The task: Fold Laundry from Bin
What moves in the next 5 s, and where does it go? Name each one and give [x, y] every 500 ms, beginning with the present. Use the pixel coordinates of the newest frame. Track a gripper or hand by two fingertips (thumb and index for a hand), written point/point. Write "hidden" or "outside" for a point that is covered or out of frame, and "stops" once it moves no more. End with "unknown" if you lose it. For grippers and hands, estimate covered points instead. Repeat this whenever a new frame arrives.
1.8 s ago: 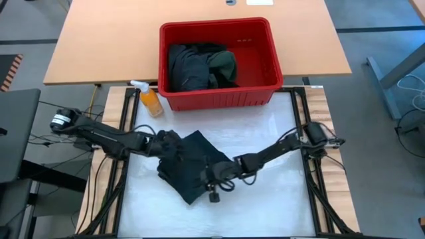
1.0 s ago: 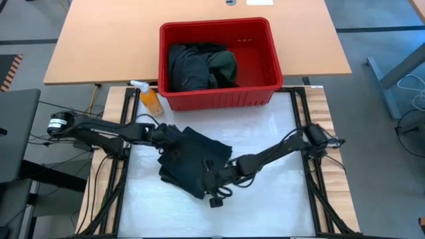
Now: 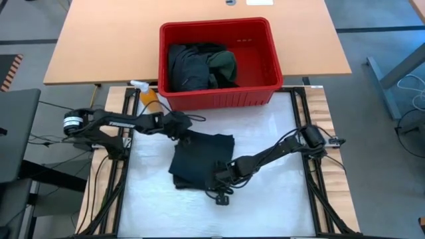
folded dark navy T-shirt: [203, 160] [203, 160] [204, 160] [204, 160] [204, 160] [205, 161] [206, 161] [207, 160] [240, 151] [266, 136] [274, 132]
left gripper: [189, 141]/[187, 143] [185, 151]/[184, 153] [179, 161]/[179, 163] [180, 158]/[180, 160] [186, 143]/[185, 145] [187, 143]/[186, 145] [188, 140]/[187, 142] [182, 144]/[181, 145] [181, 138]/[180, 140] [181, 132]/[180, 134] [182, 125]/[182, 127]
right gripper: [209, 182]/[209, 185] [217, 169]/[218, 171] [224, 163]/[225, 165] [221, 166]/[222, 168] [215, 176]/[215, 179] [218, 182]/[219, 185] [212, 176]/[213, 178] [185, 182]/[186, 185] [223, 173]/[223, 176] [251, 158]/[252, 161] [254, 138]/[256, 142]

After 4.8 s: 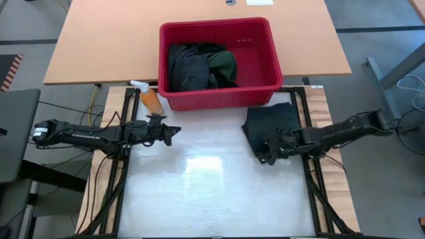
dark green T-shirt: [220, 66] [220, 66] [220, 66] [219, 66] [219, 65] [220, 57] [253, 40] [296, 92] [278, 158] [245, 180] [233, 185]
crumpled dark grey garment: [195, 67] [195, 67] [195, 67] [195, 67] [195, 67] [197, 66] [204, 67] stops
left gripper: [181, 127]/[181, 129] [184, 122]/[183, 124] [186, 117]/[185, 119] [187, 115]/[186, 117] [187, 115]/[186, 117] [186, 117]/[186, 119] [189, 128]/[189, 130] [192, 139]/[191, 141] [189, 155]/[189, 157] [186, 165]/[186, 168] [181, 164]/[180, 171]
right gripper: [260, 155]/[262, 158] [245, 113]/[248, 118] [230, 72]/[235, 78] [224, 54]/[228, 60] [223, 52]/[226, 56] [227, 39]/[229, 42] [281, 8]/[282, 11] [345, 38]/[347, 41] [311, 106]/[312, 109] [248, 146]/[250, 148] [219, 162]/[223, 163]
human hand: outside outside [240, 222]/[250, 212] [241, 217]/[251, 207] [242, 208]/[252, 198] [251, 207]/[260, 198] outside outside outside outside outside

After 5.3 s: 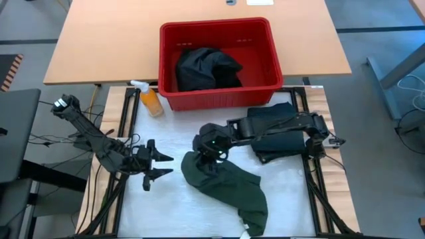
dark green T-shirt: [230, 187] [230, 183] [229, 183] [229, 183] [228, 184] [224, 187] [222, 189] [221, 181] [217, 156] [205, 158] [201, 175]
left gripper: [174, 159]/[173, 170] [185, 159]/[184, 169] [210, 160]/[208, 171] [208, 167]/[199, 175] [198, 172]/[190, 176] [188, 174]/[185, 176] [187, 174]/[184, 175] [184, 172]/[181, 173] [176, 165]/[173, 166] [166, 172]/[163, 174] [163, 190]/[160, 191]
right gripper: [209, 169]/[214, 171] [230, 158]/[240, 163] [250, 182]/[258, 188] [252, 188]/[260, 197] [255, 189]/[260, 199] [255, 193]/[259, 201] [253, 202]/[254, 205] [251, 186]/[253, 188] [254, 155]/[255, 158] [247, 160]/[248, 163] [241, 181]/[243, 185]

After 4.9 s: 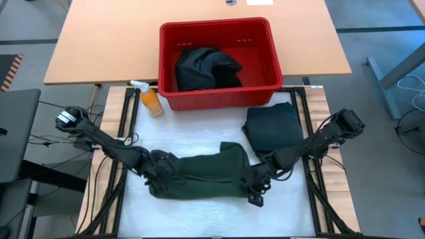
dark green T-shirt: [202, 175] [196, 177] [195, 177] [202, 181] [209, 186] [211, 188] [209, 188] [215, 193] [223, 193] [221, 191] [220, 188]
left gripper: [164, 189]/[161, 191] [157, 192]/[154, 193] [157, 193]/[154, 194] [161, 191]/[158, 193] [165, 190]/[162, 192] [165, 186]/[158, 189] [161, 173]/[150, 175] [164, 169]/[156, 172] [158, 168]/[152, 171] [155, 170]/[148, 174] [158, 174]/[154, 174]
right gripper: [242, 183]/[243, 185] [240, 176]/[243, 185] [236, 185]/[237, 189] [245, 190]/[247, 193] [255, 194]/[257, 197] [256, 193]/[260, 199] [239, 194]/[245, 200] [251, 201]/[254, 204] [258, 205]/[261, 208] [256, 203]/[259, 206] [254, 200]/[256, 203]

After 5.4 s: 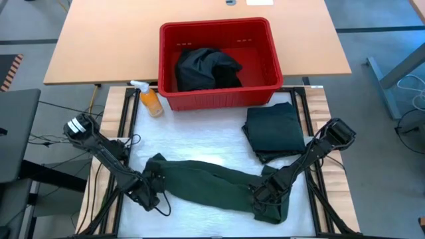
dark green T-shirt: [220, 187] [221, 187] [221, 190] [220, 195] [212, 195] [207, 195] [207, 195] [207, 197] [207, 197] [207, 192] [207, 189]
left gripper: [157, 174]/[154, 174] [152, 168]/[150, 169] [156, 174]/[153, 175] [164, 187]/[161, 188] [155, 182]/[150, 185] [158, 179]/[148, 183] [162, 179]/[153, 182] [163, 185]/[156, 187] [156, 182]/[149, 183] [152, 177]/[143, 178] [159, 182]/[150, 184]
right gripper: [254, 200]/[256, 203] [254, 200]/[256, 203] [255, 202]/[258, 204] [258, 204]/[261, 206] [260, 201]/[266, 205] [248, 206]/[252, 208] [248, 206]/[252, 209] [249, 207]/[253, 210] [252, 204]/[255, 206] [254, 199]/[258, 201] [258, 200]/[262, 203]

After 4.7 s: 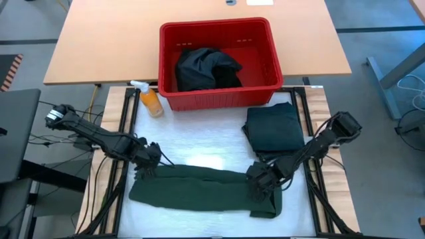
dark green T-shirt: [207, 189] [207, 189] [219, 196] stops
left gripper: [151, 177]/[142, 178] [163, 186]/[155, 188] [166, 197]/[159, 198] [160, 195]/[151, 195] [153, 199]/[143, 200] [152, 201]/[143, 203] [148, 200]/[145, 202] [147, 194]/[143, 195] [145, 193]/[141, 194] [147, 191]/[141, 192] [152, 188]/[143, 189]
right gripper: [254, 197]/[258, 199] [260, 203]/[264, 206] [270, 199]/[274, 202] [259, 190]/[265, 196] [245, 197]/[251, 203] [239, 199]/[244, 204] [235, 198]/[240, 203] [231, 199]/[235, 204] [226, 202]/[230, 207] [228, 196]/[234, 202] [241, 193]/[248, 199]

